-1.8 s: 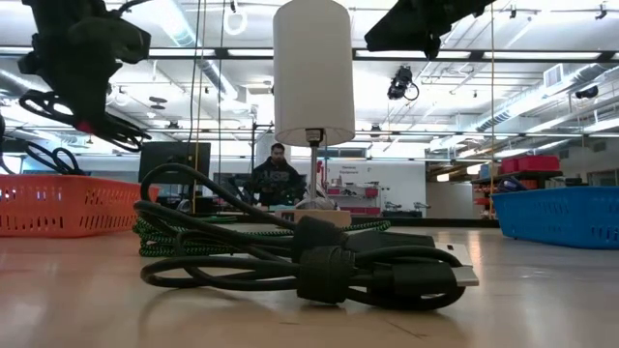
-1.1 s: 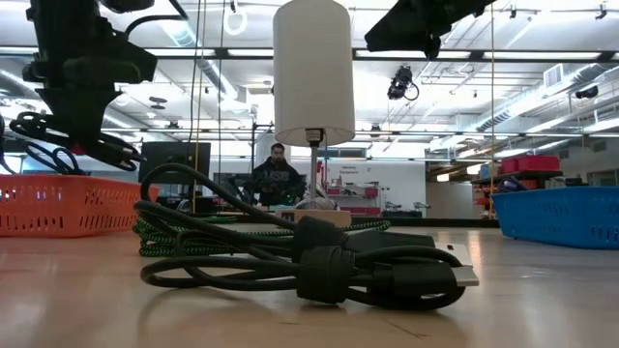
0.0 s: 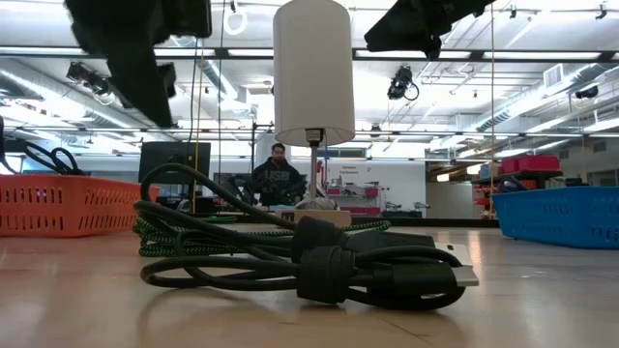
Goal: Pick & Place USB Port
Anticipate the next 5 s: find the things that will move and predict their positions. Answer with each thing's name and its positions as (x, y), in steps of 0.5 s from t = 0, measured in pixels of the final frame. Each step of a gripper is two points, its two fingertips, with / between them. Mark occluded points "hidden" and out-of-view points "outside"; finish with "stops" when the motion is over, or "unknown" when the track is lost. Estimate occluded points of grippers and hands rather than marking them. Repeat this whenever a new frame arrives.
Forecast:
green braided cable: (257, 237) (257, 237) (259, 237) (261, 237) (286, 174) (303, 72) (304, 10) (330, 6) (343, 13) (401, 48) (489, 103)
robot's left gripper: (170, 131)/(162, 107) (195, 195)/(184, 181) (202, 222)/(190, 213) (190, 267)/(181, 265) (230, 235)/(230, 234) (282, 85)/(283, 84) (311, 19)/(312, 17) (336, 17)/(337, 14) (334, 24)/(337, 18) (316, 22)/(319, 16) (312, 27)/(314, 21)
robot's right gripper: (366, 41)/(369, 49) (365, 39)/(368, 47) (366, 40)/(368, 48) (365, 40)/(368, 48) (367, 42)/(369, 50) (368, 47)/(371, 54) (354, 1)/(356, 11) outside outside (405, 29)/(405, 30) (518, 110)/(519, 111)

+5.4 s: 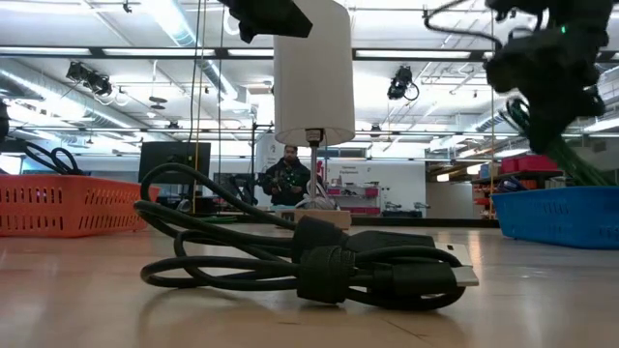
green braided cable: (559, 147) (550, 178) (536, 190) stops
robot's right gripper: (536, 153)/(536, 153) (545, 184)/(548, 187) (523, 184)/(535, 188) (521, 184)/(531, 187) (540, 189)/(549, 190) (562, 192)/(570, 191) (551, 189)/(559, 189) (541, 186)/(549, 185) (542, 173)/(549, 175) (542, 164)/(548, 169) (557, 180)/(558, 181)

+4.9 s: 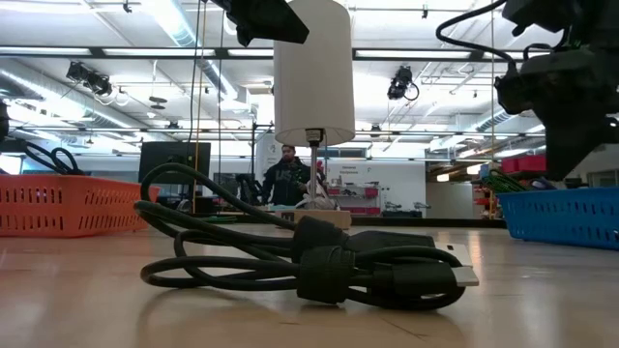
robot's right gripper: (551, 179)/(553, 181) (602, 186)/(602, 186) outside (593, 198)/(593, 198) (584, 197)/(584, 197) (584, 151)/(584, 151) outside outside outside outside outside

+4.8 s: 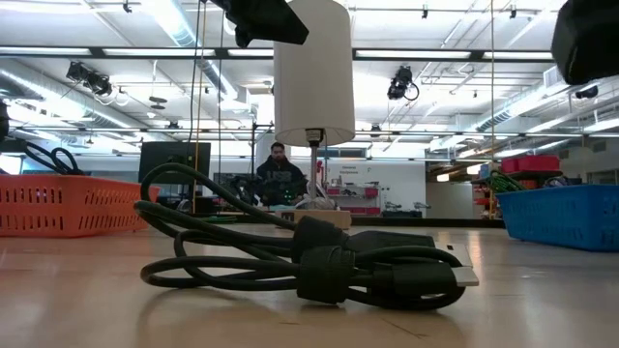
dark blue cable: hidden hidden hidden (589, 140) (555, 96) (562, 128) (568, 153) (567, 165) (559, 181) (555, 188) (555, 188)
robot's left gripper: (305, 40)/(307, 34) (305, 40)/(307, 35) (304, 42)/(306, 36) (303, 43)/(306, 37) (299, 49)/(301, 43) (297, 52)/(298, 48) stops
robot's right gripper: outside outside outside (611, 149)/(611, 150) (487, 88)/(487, 88) (498, 114)/(498, 114) (515, 131)/(515, 131) (523, 142)/(528, 143) (515, 136)/(529, 136) (560, 114)/(560, 132) outside

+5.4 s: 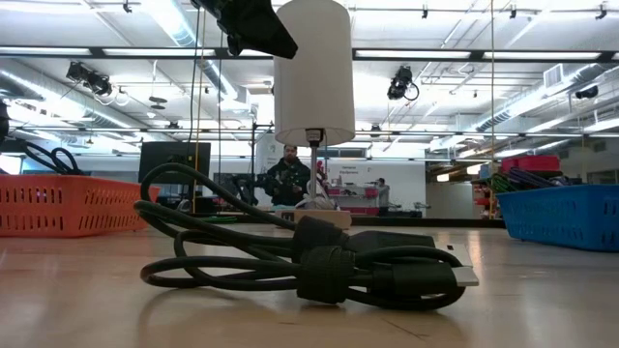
short black cable with black strap: hidden hidden hidden hidden (600, 120) (419, 53) (365, 11) (331, 2) stops
robot's left gripper: (294, 55)/(296, 50) (294, 56)/(296, 51) (294, 56)/(296, 51) (294, 56)/(296, 50) (297, 52)/(299, 46) (321, 6)/outside outside outside outside outside outside
robot's right gripper: outside outside outside outside outside (415, 54)/(415, 55) outside outside outside outside outside

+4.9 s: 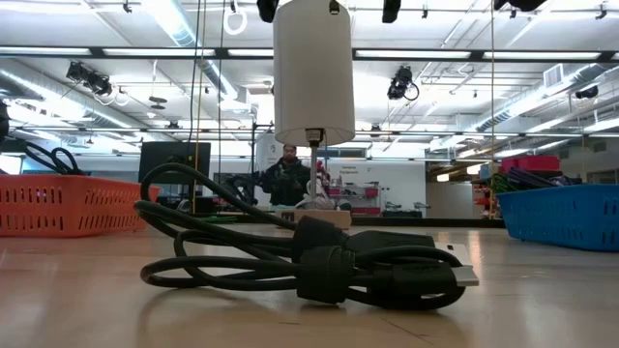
short black cable with black strap: (334, 2) (326, 12) (284, 51) (186, 98) (111, 113) (85, 148) hidden hidden hidden hidden hidden
robot's left gripper: outside outside (299, 54)/(299, 54) (166, 99)/(166, 99) (88, 129)/(88, 129) (69, 145)/(71, 145) (96, 144)/(98, 144) (159, 110)/(160, 115) (179, 142)/(180, 146) (180, 166)/(182, 168) (183, 202)/(186, 203)
robot's right gripper: outside outside (342, 2)/(348, 18) (358, 36)/(364, 46) stops

